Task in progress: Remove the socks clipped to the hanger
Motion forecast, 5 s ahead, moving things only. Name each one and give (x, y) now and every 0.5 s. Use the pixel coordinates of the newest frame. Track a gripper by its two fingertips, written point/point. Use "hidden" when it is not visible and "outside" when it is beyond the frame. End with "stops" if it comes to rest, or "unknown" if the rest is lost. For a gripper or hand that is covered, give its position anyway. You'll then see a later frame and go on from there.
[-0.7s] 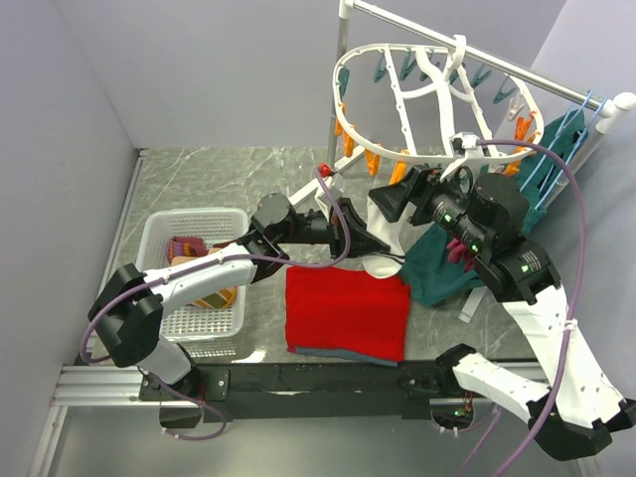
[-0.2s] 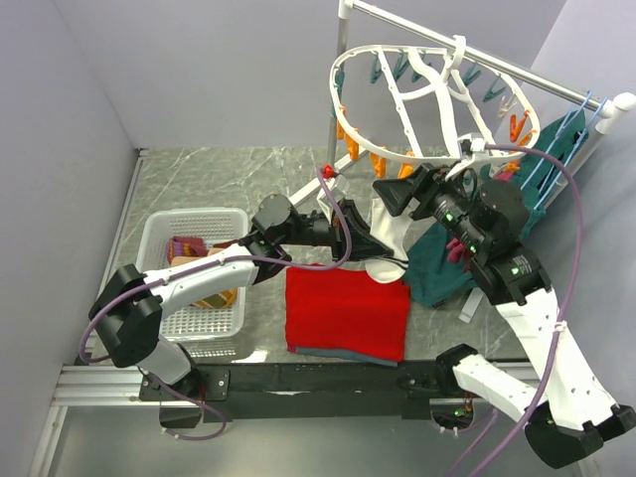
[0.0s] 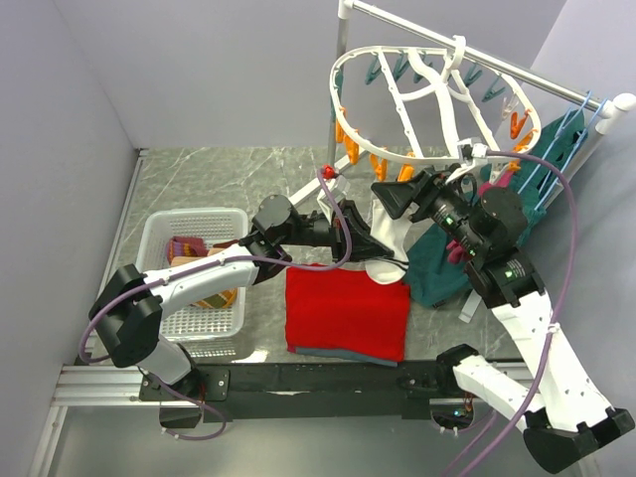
white sock with black stripes: (389, 241) (390, 240) (391, 240) (391, 239) (385, 255) (379, 265) (326, 271) (244, 268) (206, 268) (202, 270) (195, 272)
robot's left gripper: (394, 253)/(394, 254) (395, 254)/(395, 255) (395, 254)/(395, 255) (395, 255)/(395, 255) (395, 255)/(395, 255) (393, 260)/(393, 260) (345, 268)/(345, 268) (227, 234)/(227, 234) (199, 247)/(199, 247) (192, 266)/(211, 240) (182, 242)/(199, 215)
robot's right gripper: (374, 182)/(395, 179) (381, 181)/(397, 174) (385, 182)/(399, 175) (387, 177)/(398, 174) (392, 174)/(397, 173) (391, 176)/(396, 176) (396, 177)/(402, 177) (398, 178)/(405, 178) (398, 180)/(405, 180) (395, 184)/(403, 185) (378, 213)/(405, 211)

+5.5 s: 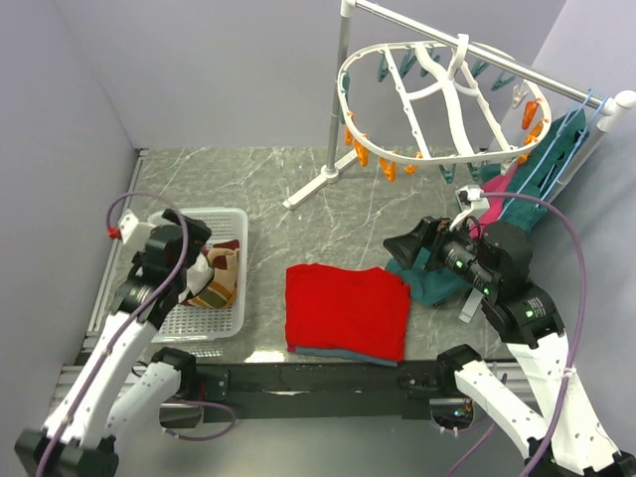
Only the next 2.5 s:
white sock with black stripes: (195, 275) (195, 275) (196, 273) (186, 266) stops
robot's left gripper: (181, 249)/(201, 221) (181, 256)/(205, 229) (239, 229)/(259, 217) (288, 261)/(307, 270) (260, 276)/(272, 287) (265, 282)/(272, 290)
robot's right gripper: (384, 238)/(412, 235) (383, 242)/(412, 238) (361, 273)/(385, 268) (337, 294)/(356, 289) (377, 271)/(385, 262) (370, 276)/(384, 277)

